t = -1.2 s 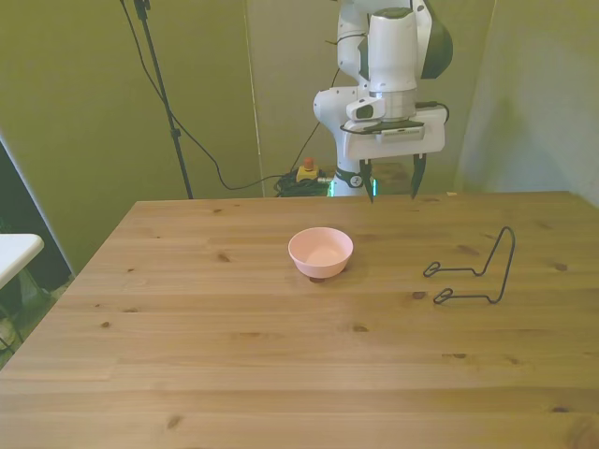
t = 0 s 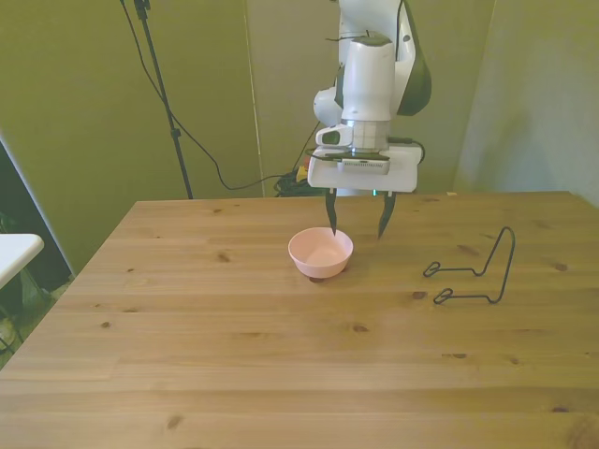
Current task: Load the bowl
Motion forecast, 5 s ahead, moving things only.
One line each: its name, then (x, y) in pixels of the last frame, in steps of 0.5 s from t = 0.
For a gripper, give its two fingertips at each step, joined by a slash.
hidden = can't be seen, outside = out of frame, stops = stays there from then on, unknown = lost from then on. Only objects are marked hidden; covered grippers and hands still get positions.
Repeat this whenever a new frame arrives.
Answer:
pink bowl: (320, 253) (320, 253) (321, 253) (326, 255) (351, 245) (411, 227) (450, 233) (465, 244) (476, 252) (478, 257) (477, 261)
gripper: (336, 233)/(376, 236) (330, 258)/(370, 263) (335, 262)/(365, 266) (351, 263)/(363, 265) (380, 248)/(380, 248) (440, 218)/(440, 218) (479, 212)/(479, 212) (490, 225)/(490, 225) (498, 228)/(498, 228) (497, 235)/(497, 235) (496, 237)/(496, 237)

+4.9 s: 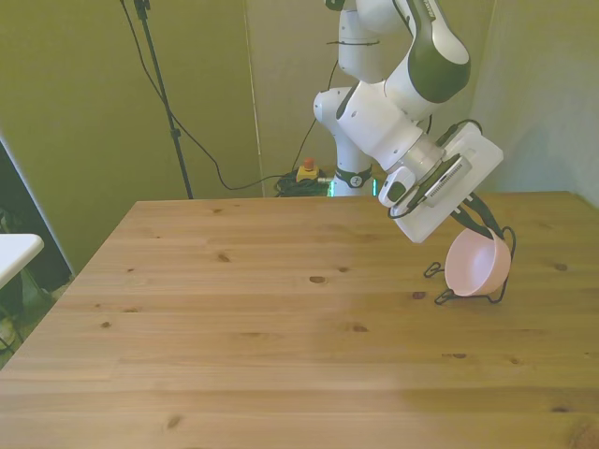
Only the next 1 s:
gripper: (496, 237)/(496, 237) (492, 236)/(492, 236) (473, 236)/(484, 227)

